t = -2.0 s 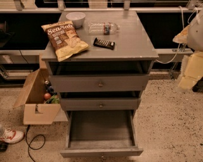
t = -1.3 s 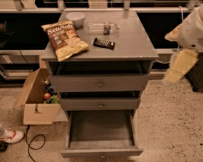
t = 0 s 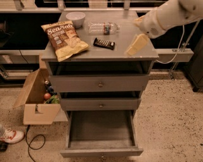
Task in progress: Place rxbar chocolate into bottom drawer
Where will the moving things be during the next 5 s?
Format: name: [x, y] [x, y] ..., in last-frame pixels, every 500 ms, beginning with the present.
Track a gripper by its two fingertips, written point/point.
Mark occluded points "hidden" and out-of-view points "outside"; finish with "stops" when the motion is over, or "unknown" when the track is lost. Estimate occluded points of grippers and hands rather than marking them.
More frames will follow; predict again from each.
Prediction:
black rxbar chocolate bar: [104, 44] [104, 44] [104, 44] [104, 44] [104, 44] [104, 44] [104, 44] [104, 43] [104, 40] [109, 34] [115, 32]
robot gripper with yellow fingers: [127, 54]/[134, 22] [116, 49]/[124, 21] [107, 48]/[115, 23] [102, 49]/[109, 27] [100, 51]/[107, 31] [100, 51]/[108, 33] [101, 52]/[108, 36] [102, 47]/[106, 38] [104, 42]/[106, 36] [109, 37]/[112, 30] [115, 35]/[118, 28]

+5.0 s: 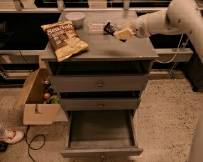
black rxbar chocolate bar: [115, 32] [111, 36] [111, 45] [111, 58] [112, 63] [110, 74] [108, 88] [106, 100] [107, 103] [108, 112] [109, 121]
robot gripper with yellow fingers: [115, 35]/[118, 28] [112, 39]/[114, 32] [111, 50]/[113, 41] [111, 63]/[114, 54] [112, 68]/[115, 58] [110, 78]/[112, 68] [107, 92]/[109, 83] [105, 103]/[107, 95] [106, 106]/[108, 98] [108, 115]/[110, 108] [108, 124]/[110, 118]

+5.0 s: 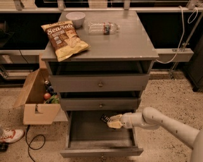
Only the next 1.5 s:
black rxbar chocolate bar: [109, 121] [108, 127] [108, 129] [106, 130]
robot gripper with yellow fingers: [108, 124]/[110, 118] [107, 129]/[110, 124] [107, 131]/[109, 127] [106, 131]/[108, 127]

